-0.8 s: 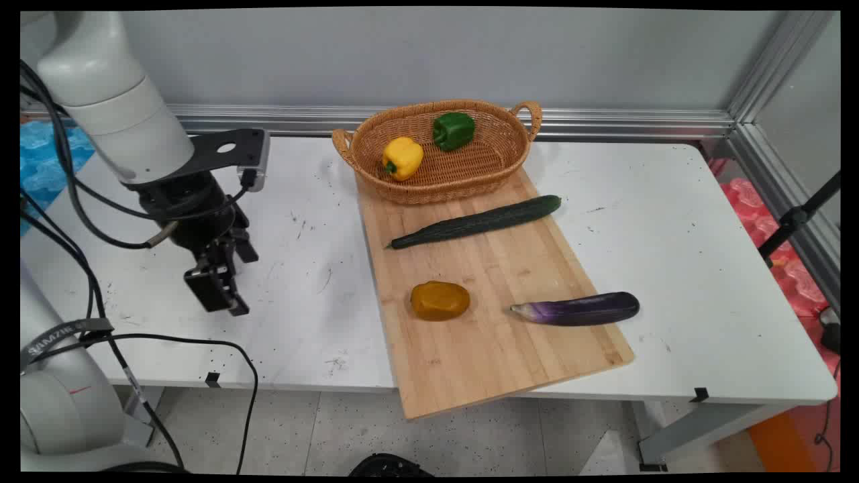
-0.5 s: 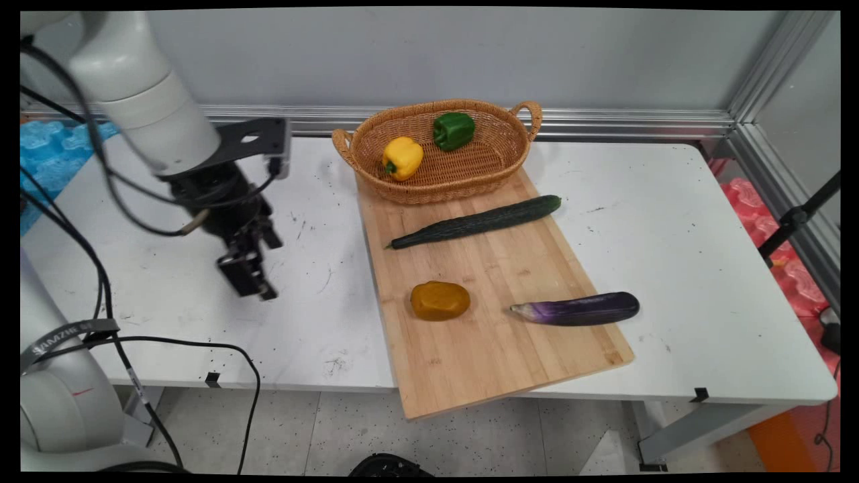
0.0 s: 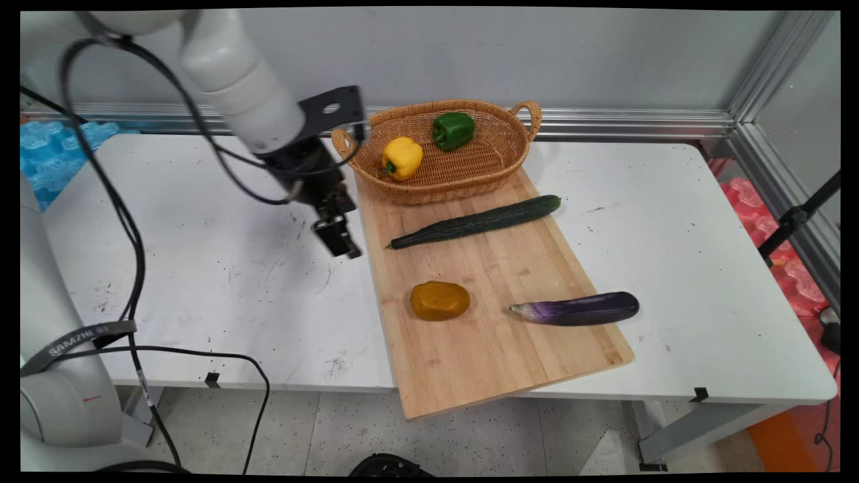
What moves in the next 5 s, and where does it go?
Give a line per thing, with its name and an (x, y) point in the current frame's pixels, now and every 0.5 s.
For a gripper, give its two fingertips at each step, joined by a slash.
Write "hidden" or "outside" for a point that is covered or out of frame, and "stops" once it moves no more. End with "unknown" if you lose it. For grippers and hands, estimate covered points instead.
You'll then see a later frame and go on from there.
robot gripper: (356, 255)/(349, 208) (394, 252)/(382, 207) (425, 251)/(408, 208) (440, 254)/(423, 213) (448, 256)/(431, 215) (454, 258)/(437, 218) (460, 261)/(442, 220) (464, 263)/(445, 222) (460, 260)/(444, 220) (457, 257)/(444, 220) (456, 248)/(449, 229)

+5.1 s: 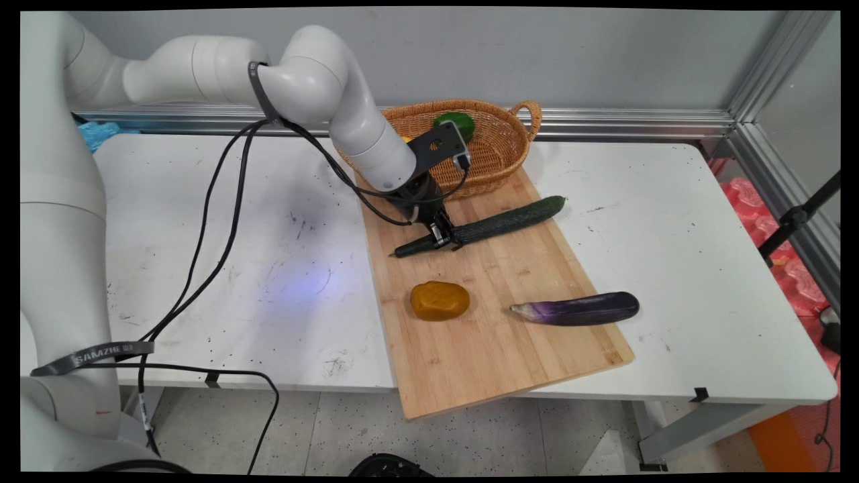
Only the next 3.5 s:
dark green cucumber: (482, 228) (492, 223) (491, 192) (490, 158) (489, 125) (478, 118) (482, 125) (482, 133)
robot gripper: (456, 247)/(450, 231) (466, 242)/(460, 224) (464, 209)/(457, 192) (460, 174)/(454, 158) (456, 140)/(451, 123) (445, 133)/(441, 117) (451, 140)/(447, 123) (452, 149)/(448, 133)

